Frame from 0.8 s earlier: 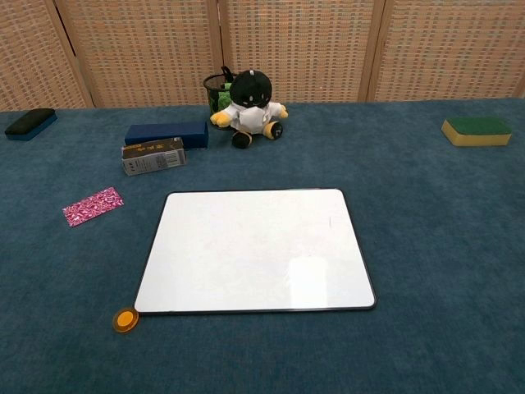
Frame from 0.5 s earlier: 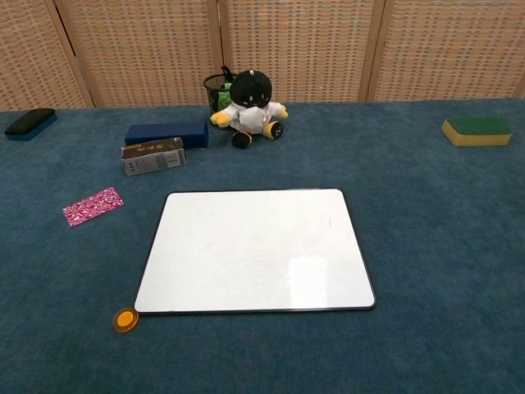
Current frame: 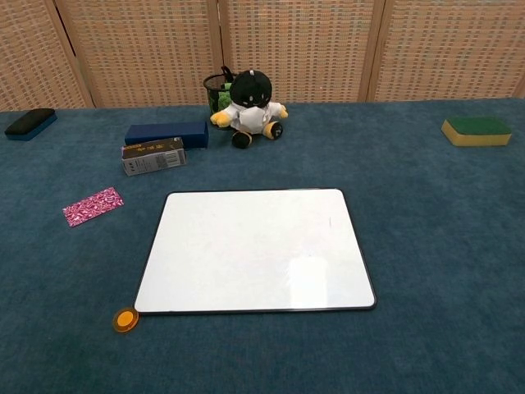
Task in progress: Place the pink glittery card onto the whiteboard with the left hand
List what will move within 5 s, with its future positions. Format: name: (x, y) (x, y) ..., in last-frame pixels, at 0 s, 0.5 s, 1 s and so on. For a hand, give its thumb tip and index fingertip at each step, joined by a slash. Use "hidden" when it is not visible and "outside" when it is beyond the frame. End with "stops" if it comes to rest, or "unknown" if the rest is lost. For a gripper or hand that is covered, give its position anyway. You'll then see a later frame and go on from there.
pink patterned card: (94, 207) (94, 207) (94, 207) (94, 207) (93, 208) (89, 209) (90, 201) (107, 184) (163, 190) (208, 222) (220, 235)
left robot hand: outside (0, 197)/(16, 137) (30, 213)/(94, 152) (52, 220)/(115, 167) (65, 224)/(122, 183) (63, 225)/(112, 192) (63, 216)/(109, 181) (80, 199)/(124, 162) (134, 208)/(181, 167) (181, 239)/(227, 200) (163, 260)/(220, 217)

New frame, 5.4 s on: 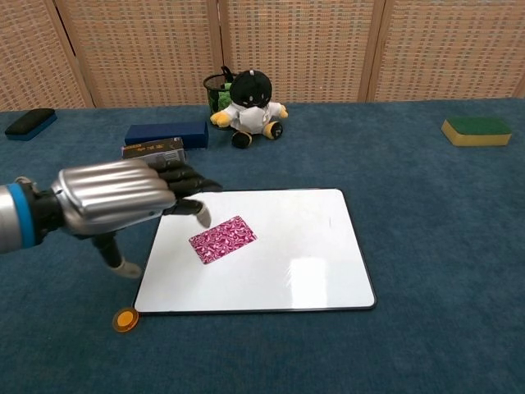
round orange magnet: (126, 320) (126, 320) (126, 320) (126, 320) (126, 321) (124, 321) (121, 318) (138, 287) (180, 236) (217, 230) (225, 231)
left robot hand: (139, 273)/(207, 227) (78, 324)/(137, 284) (79, 339)/(131, 301) (96, 333)/(137, 304) (105, 332)/(138, 308) (109, 333)/(137, 312) (110, 328)/(134, 309) (128, 298)/(150, 278) (174, 248)/(190, 227) (211, 241)/(224, 222) (219, 239)/(240, 207)

